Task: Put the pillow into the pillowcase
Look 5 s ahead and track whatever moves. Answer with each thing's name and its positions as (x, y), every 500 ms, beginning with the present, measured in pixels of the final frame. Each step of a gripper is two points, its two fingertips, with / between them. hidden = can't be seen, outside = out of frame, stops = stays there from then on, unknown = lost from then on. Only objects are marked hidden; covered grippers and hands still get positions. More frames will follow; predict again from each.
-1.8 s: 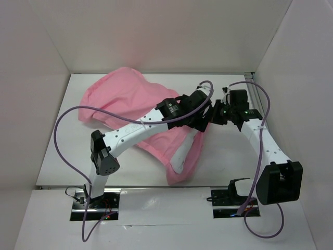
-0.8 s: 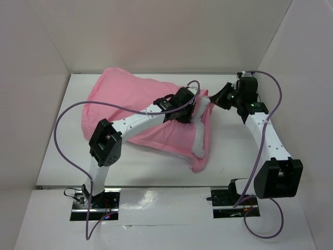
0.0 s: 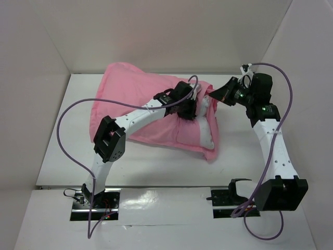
robot's left gripper: (193, 120)/(193, 120) (193, 123)/(193, 123) (192, 123)/(192, 123) (192, 124)/(192, 124) (193, 124)/(193, 124) (193, 123)/(193, 123) (192, 122)/(192, 122) (193, 122)/(193, 122) (191, 125)/(191, 125) (191, 123)/(191, 123) (175, 123)/(191, 129)
robot's right gripper: (210, 93)/(210, 93) (208, 100)/(208, 100) (215, 105)/(215, 105) (215, 108)/(227, 113) (210, 116)/(219, 118) (223, 121)/(223, 121) (216, 109)/(216, 109) (208, 106)/(208, 106) (224, 98)/(233, 102) (200, 133)/(214, 137) (204, 142)/(216, 149)

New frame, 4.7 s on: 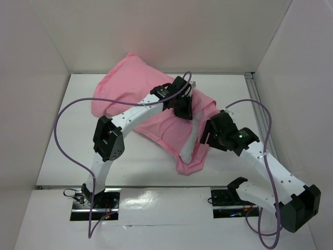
pink pillowcase: (155, 110) (152, 110) (153, 110) (153, 109) (154, 106) (154, 106) (153, 105) (152, 103) (158, 103) (175, 107) (174, 109)
white pillow: (155, 109) (152, 110) (152, 109) (152, 107) (153, 104) (153, 104) (153, 103) (151, 101) (156, 101) (173, 104) (172, 105)
robot's left gripper: (190, 119)/(191, 119) (171, 132)/(188, 140) (154, 149)/(170, 159) (167, 145)/(167, 145) (171, 138)/(171, 138) (171, 138)/(171, 138) (174, 134)/(174, 134) (174, 135)/(174, 135) (173, 135)/(173, 135) (175, 138)/(186, 137) (167, 140)/(179, 138)
robot's right gripper: (201, 140)/(215, 145) (203, 143)/(214, 151) (200, 143)/(212, 150) (197, 142)/(209, 150) (188, 135)/(196, 140) (187, 130)/(196, 135) (191, 134)/(191, 134) (173, 142)/(173, 142) (172, 144)/(172, 144) (183, 136)/(183, 136) (186, 139)/(186, 139)

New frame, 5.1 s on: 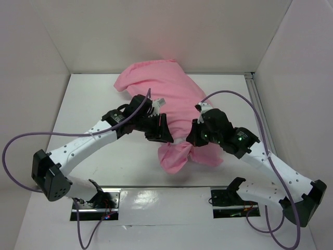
pink pillowcase: (173, 110) (177, 107) (181, 108) (183, 110) (182, 111) (182, 113) (184, 117) (186, 118) (187, 115) (173, 106) (164, 108)
white pillow: (171, 106) (175, 104) (179, 105) (181, 107) hidden hidden hidden hidden (185, 110) hidden hidden
robot's left gripper: (167, 141)/(174, 141) (187, 135)/(187, 135) (185, 137)/(191, 136) (172, 147)/(184, 147) (182, 149)/(182, 149) (175, 158)/(175, 158) (167, 165)/(179, 166) (141, 122)/(155, 117) (161, 115)/(161, 115) (149, 122)/(149, 122) (100, 134)/(111, 121)
robot's right gripper: (187, 138)/(187, 138) (189, 137)/(189, 137) (198, 127)/(209, 128) (199, 125)/(210, 126) (203, 135)/(220, 138) (208, 137)/(208, 137) (212, 127)/(226, 132) (200, 131)/(219, 134) (215, 126)/(215, 126) (207, 102)/(223, 106) (225, 99)/(242, 107)

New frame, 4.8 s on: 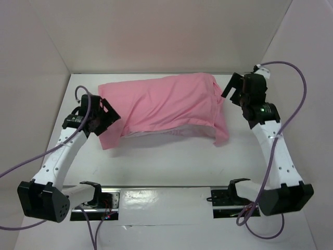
pink pillowcase: (164, 108) (163, 108) (163, 108) (162, 108) (163, 108) (163, 108) (161, 105) (162, 106) (165, 129) (167, 124) (167, 116)
robot's left gripper: (107, 128)/(119, 117) (96, 148)/(107, 134) (108, 127)/(108, 127) (94, 117)/(94, 117) (96, 137)/(105, 124) (108, 131)/(110, 129) (105, 117)/(105, 117) (85, 87)/(85, 87) (86, 83)/(86, 81) (93, 96)/(103, 85) (106, 120)/(117, 112)
robot's right gripper: (226, 90)/(243, 98) (222, 124)/(238, 133) (213, 130)/(229, 137) (206, 137)/(223, 142) (212, 135)/(228, 142) (212, 135)/(229, 142) (225, 133)/(225, 133) (247, 87)/(247, 87) (249, 71)/(249, 71) (222, 83)/(236, 87) (201, 117)/(211, 119)

